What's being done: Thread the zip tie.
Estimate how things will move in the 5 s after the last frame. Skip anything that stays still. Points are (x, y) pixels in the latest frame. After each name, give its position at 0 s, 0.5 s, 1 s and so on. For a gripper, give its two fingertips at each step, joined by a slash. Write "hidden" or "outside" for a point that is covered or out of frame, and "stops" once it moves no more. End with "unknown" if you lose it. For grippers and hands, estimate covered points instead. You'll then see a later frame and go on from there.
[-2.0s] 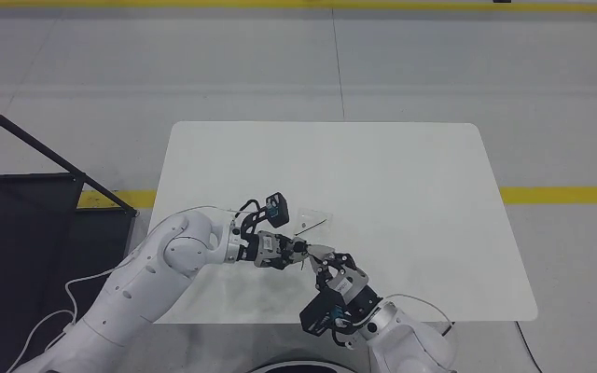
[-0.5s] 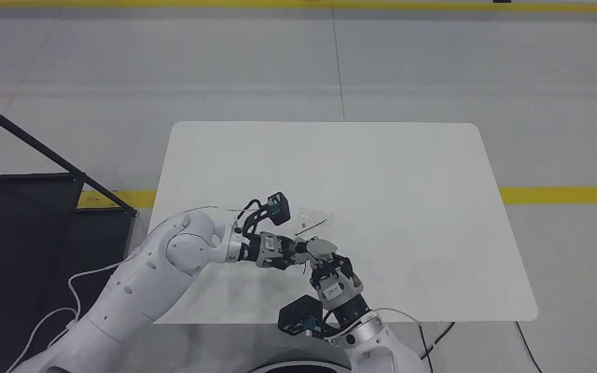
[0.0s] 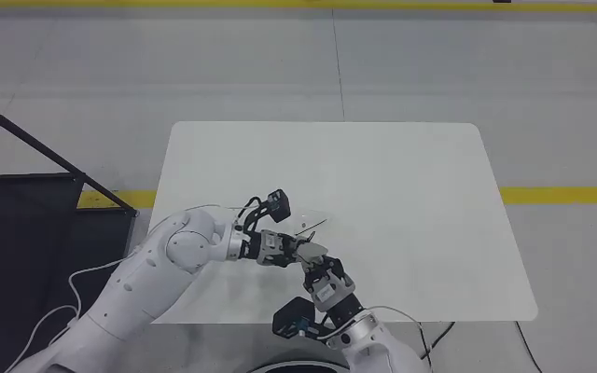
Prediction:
black zip tie: (307, 252) (308, 246) (307, 242) stops
black zip tie: (308, 240) (302, 243) (299, 245) (298, 247) (304, 239) (300, 243) (297, 249) (299, 249) stops
robot's left gripper: (313, 253)/(313, 253) (314, 247)/(314, 248) (312, 242)/(312, 242) stops
robot's right gripper: (299, 245)/(300, 245) (291, 252)/(292, 252) (289, 256)/(289, 255) (286, 259)/(286, 258) (296, 249)/(297, 249) (286, 261)/(286, 260) (287, 265)/(287, 265) (290, 264)/(290, 264) (289, 267)/(290, 266) (292, 264)/(292, 264) (299, 258)/(300, 257)

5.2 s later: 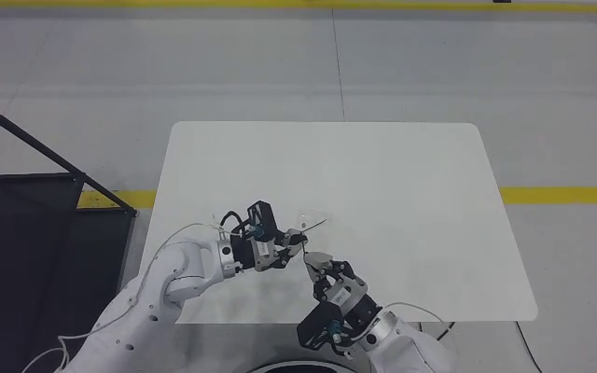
black zip tie: (305, 241) (307, 242) (304, 234) (302, 231) (301, 230) (302, 234) (298, 232) (292, 231) stops
black zip tie: (304, 247) (310, 250) (306, 249) hidden (327, 288) stops
robot's left gripper: (309, 239)/(309, 240) (310, 241)/(311, 242) (308, 232)/(309, 233) (306, 230)/(306, 230) (306, 228)/(306, 228) (307, 233)/(307, 233) (302, 230)/(302, 231) (296, 229)/(296, 230) stops
robot's right gripper: (303, 255)/(303, 255) (314, 248)/(314, 248) (301, 260)/(302, 259) (292, 272)/(305, 254) (304, 267)/(321, 246) (318, 293)/(351, 248) (318, 303)/(358, 250) (329, 312)/(374, 265) (307, 302)/(364, 279) (313, 299)/(368, 278) (316, 278)/(348, 266)

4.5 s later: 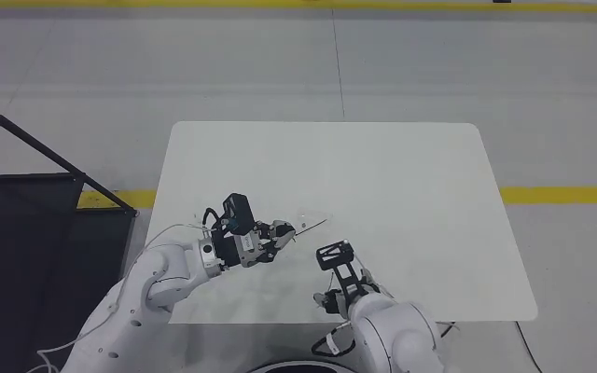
black zip tie: (292, 231) (292, 231) (292, 231) (292, 231) (285, 228) (269, 220) (258, 217) stops
black zip tie: (326, 290) (326, 290) (326, 290) (326, 290) (326, 290) (326, 290) (326, 290) (326, 290) (326, 290) (326, 290) (330, 278)
robot's left gripper: (296, 229)/(296, 230) (296, 229)/(296, 230) (296, 229)/(296, 230) (296, 229)/(296, 230) (296, 229)/(296, 230) (282, 217)/(283, 218) (256, 211)/(257, 211) stops
robot's right gripper: (313, 299)/(368, 278) (316, 278)/(348, 266) (316, 279)/(339, 272) (318, 276)/(338, 272) (319, 275)/(337, 273) (321, 275)/(339, 273) (322, 273)/(339, 272) (324, 273)/(339, 272) (325, 272)/(338, 271) (331, 271)/(332, 271) (332, 253)/(333, 253)

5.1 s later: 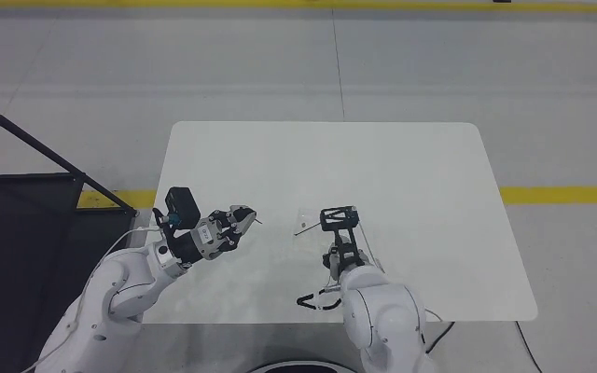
black zip tie: (255, 218) (255, 218) (267, 220) (285, 228) (291, 222) (293, 210) (297, 212) (302, 217) (303, 222) (304, 227) (304, 231)
black zip tie: (331, 275) (331, 267) (320, 245) (321, 235) (328, 230) (336, 225) (331, 222) (320, 221) (313, 228) (305, 236) (298, 242)
robot's left gripper: (256, 211)/(257, 211) (256, 211)/(257, 211) (269, 212)/(269, 213) (294, 228)/(294, 229) (295, 224)/(296, 224) (296, 203)/(297, 203) (300, 205)/(300, 206) (310, 215)/(310, 216) (305, 222)/(305, 223) (307, 221)/(308, 222) (308, 227)/(308, 227)
robot's right gripper: (333, 245)/(333, 245) (332, 241)/(332, 241) (320, 226)/(321, 226) (328, 222)/(328, 222) (331, 222)/(331, 222) (358, 213)/(358, 213) (351, 211)/(351, 211) (336, 213)/(336, 213) (337, 216)/(337, 215) (324, 224)/(324, 223) (311, 243)/(311, 243)

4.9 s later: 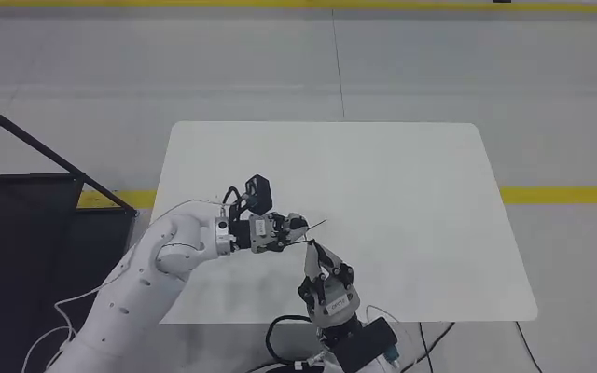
black zip tie: (305, 230) (300, 234) (297, 239) stops
black zip tie: (298, 242) (298, 241) (294, 245) (287, 252) (283, 251) (286, 244) (287, 242) (288, 240) (286, 239) (284, 242) (285, 248)
robot's left gripper: (310, 227)/(310, 227) (305, 236)/(305, 236) (306, 236)/(306, 237) (304, 241)/(304, 242) stops
robot's right gripper: (311, 242)/(311, 242) (311, 241)/(311, 241) (300, 245)/(301, 244) (278, 274)/(279, 274) (283, 261)/(284, 261) (280, 249)/(280, 249) (281, 251)/(282, 251) (283, 246)/(284, 246) (281, 245)/(281, 245) (277, 250)/(278, 250) (283, 263)/(284, 262)

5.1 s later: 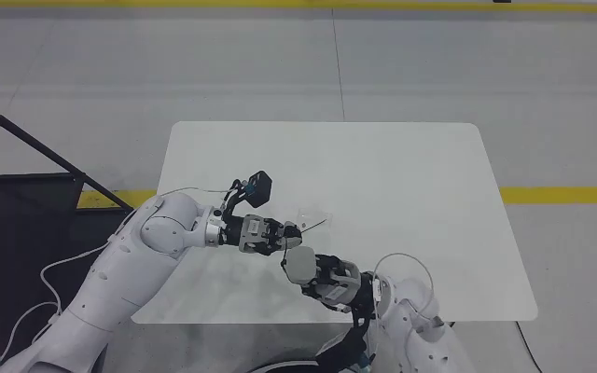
black zip tie: (285, 249) (283, 262) (284, 261) (288, 255) (289, 243) (290, 243) (290, 243) (289, 243) (289, 245) (290, 249) (291, 249)
robot's right gripper: (282, 265)/(282, 265) (278, 281)/(278, 281) (276, 284)/(277, 284) (284, 268)/(284, 267) (284, 265)/(284, 265) (285, 262)/(285, 262) (286, 261)/(286, 261) (285, 262)/(285, 262) (285, 262)/(285, 261) (286, 269)/(286, 268) (289, 273)/(289, 273)

